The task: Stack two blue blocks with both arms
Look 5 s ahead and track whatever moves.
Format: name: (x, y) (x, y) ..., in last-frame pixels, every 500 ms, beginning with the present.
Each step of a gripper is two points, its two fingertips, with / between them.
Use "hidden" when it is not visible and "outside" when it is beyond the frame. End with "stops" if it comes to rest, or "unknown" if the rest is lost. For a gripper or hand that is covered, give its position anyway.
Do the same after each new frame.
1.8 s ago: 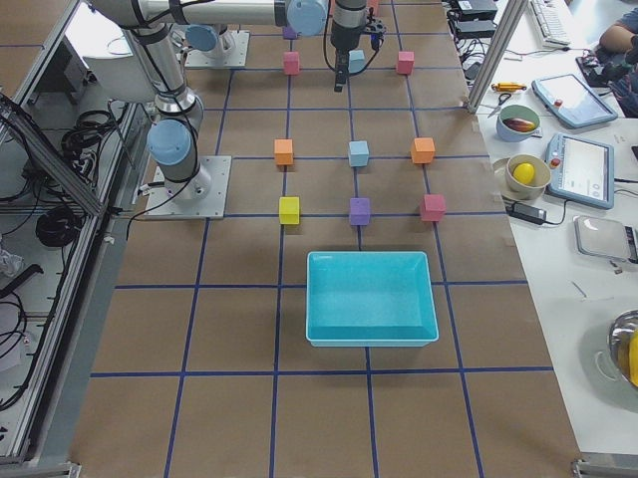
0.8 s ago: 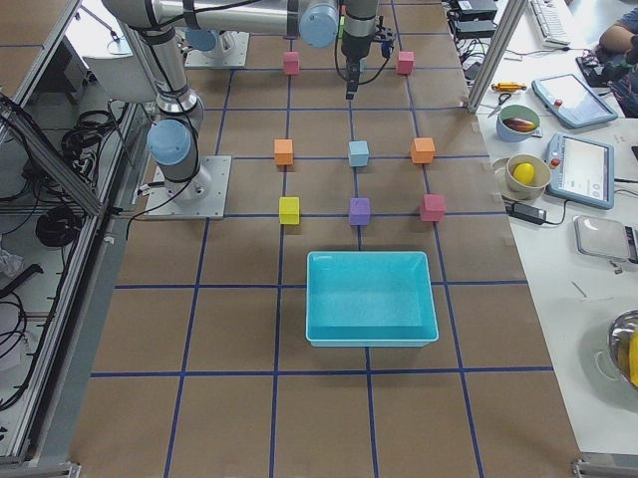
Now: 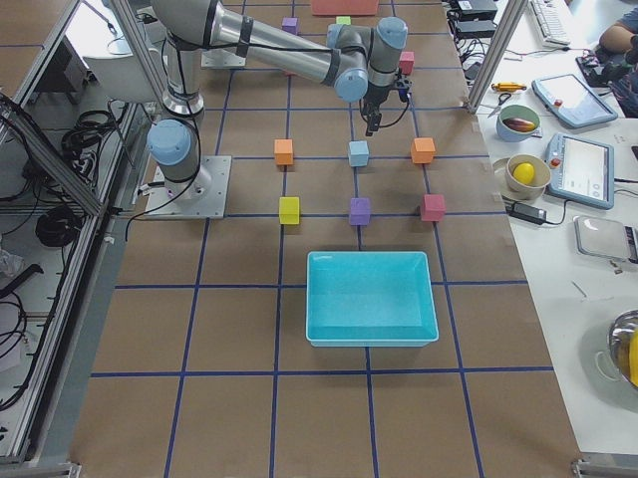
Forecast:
light blue block: (359, 153) (359, 153) (359, 153) (360, 152) (364, 149) (373, 134) (387, 112) (395, 99) (391, 101) stops
left gripper: (369, 136)/(369, 125) (366, 145)/(366, 134) (362, 154)/(362, 143) (361, 158)/(361, 147) (362, 156)/(362, 145) (371, 142)/(371, 132) (384, 120)/(384, 110) (391, 107)/(391, 97) stops
right gripper: outside outside outside outside (360, 27)/(360, 19) (359, 36)/(359, 28) (358, 53)/(358, 44) (357, 63)/(357, 54) (357, 62)/(357, 54) (358, 62)/(358, 54) (363, 57)/(363, 49)

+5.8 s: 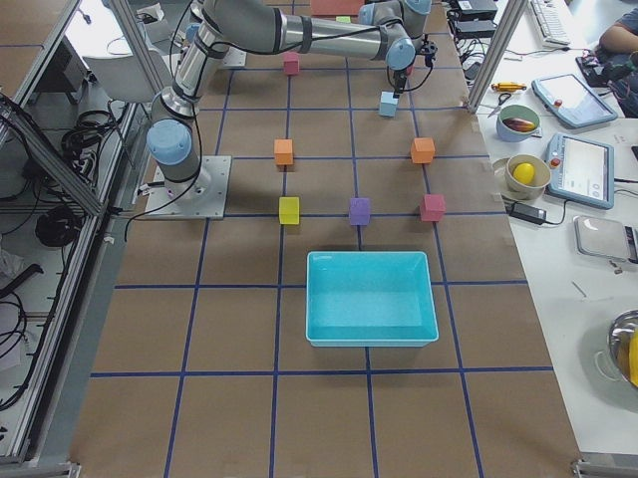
light blue block: hidden hidden (393, 77) (392, 80) (390, 85) stops
left gripper: (396, 98)/(396, 88) (380, 97)/(380, 87) (365, 96)/(365, 86) (354, 94)/(355, 85) (348, 92)/(348, 83) (344, 92)/(345, 83) stops
right gripper: (372, 48)/(372, 40) (381, 59)/(381, 51) (390, 71)/(390, 63) (394, 80)/(394, 72) (393, 86)/(393, 77) (393, 89)/(393, 80) (394, 89)/(393, 80) (395, 90)/(394, 80) outside outside outside

